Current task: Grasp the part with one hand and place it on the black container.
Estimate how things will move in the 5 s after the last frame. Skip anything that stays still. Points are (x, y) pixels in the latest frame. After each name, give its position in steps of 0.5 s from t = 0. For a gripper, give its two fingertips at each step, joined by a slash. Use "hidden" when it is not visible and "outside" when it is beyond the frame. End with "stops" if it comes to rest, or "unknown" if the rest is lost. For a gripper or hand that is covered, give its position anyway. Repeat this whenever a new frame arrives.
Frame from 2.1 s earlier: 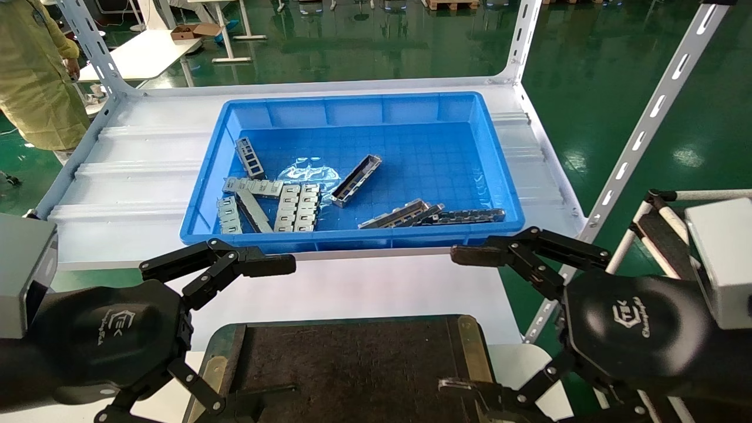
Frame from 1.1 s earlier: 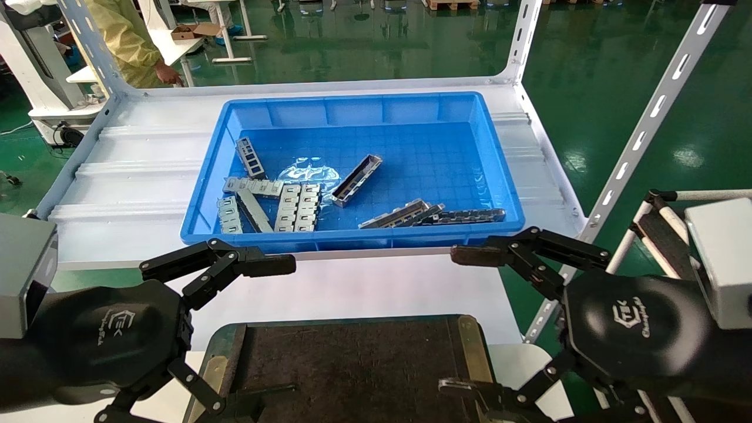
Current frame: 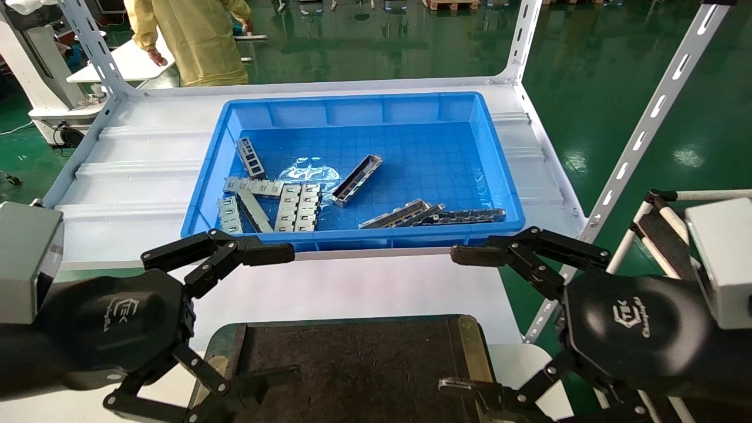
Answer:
perforated metal bracket: (356, 180) (356, 180) (356, 180) (356, 180) (356, 180) (356, 180) (355, 179) (352, 172) (361, 164) (379, 158) (396, 253)
robot's left gripper: (294, 356)/(289, 261) (333, 275)/(317, 206) (366, 194)/(341, 149) (378, 176)/(349, 144) (370, 185)/(340, 157) (362, 190)/(334, 165) (354, 190)/(333, 173) (347, 183)/(337, 175) (349, 152)/(341, 145) (366, 166)/(359, 157) (374, 250)/(370, 238)
robot's right gripper: (489, 375)/(490, 272) (489, 375)/(490, 272) (489, 375)/(490, 272) (489, 375)/(490, 272) (489, 375)/(490, 272) (487, 371)/(488, 274) (476, 352)/(478, 286) (469, 329)/(471, 304) (469, 319)/(469, 313) stops

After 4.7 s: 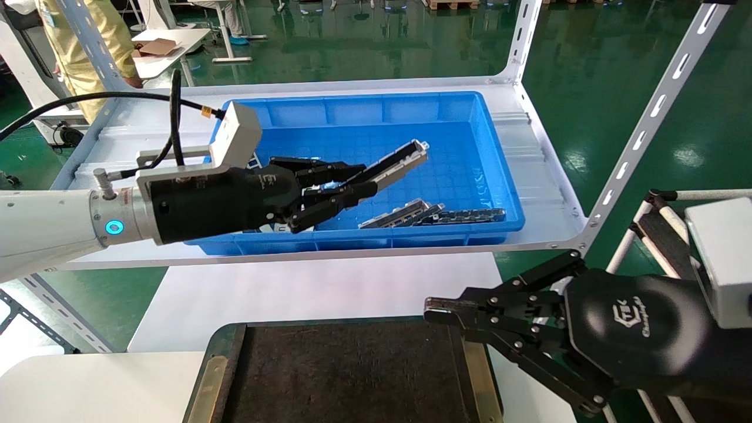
perforated metal bracket: (382, 172) (405, 308) (391, 337) (386, 350) (394, 344) (394, 346) (387, 351) stops
robot's left gripper: (366, 186)/(360, 176) (381, 307)/(377, 293) (380, 375)/(374, 364) (383, 362)/(375, 357) (397, 351)/(387, 348) (395, 354)/(385, 353) (387, 359)/(378, 359) (383, 364)/(373, 364) (383, 368)/(372, 368) (389, 363)/(372, 363) (407, 350)/(376, 342)
robot's right gripper: (469, 319)/(469, 314) (469, 319)/(469, 314) (469, 319)/(469, 314) (469, 319)/(469, 314) (469, 319)/(469, 314) (469, 319)/(469, 314) (469, 319)/(469, 314) (469, 319)/(469, 314) (469, 319)/(469, 313) (469, 329)/(470, 304) (476, 351)/(478, 287)

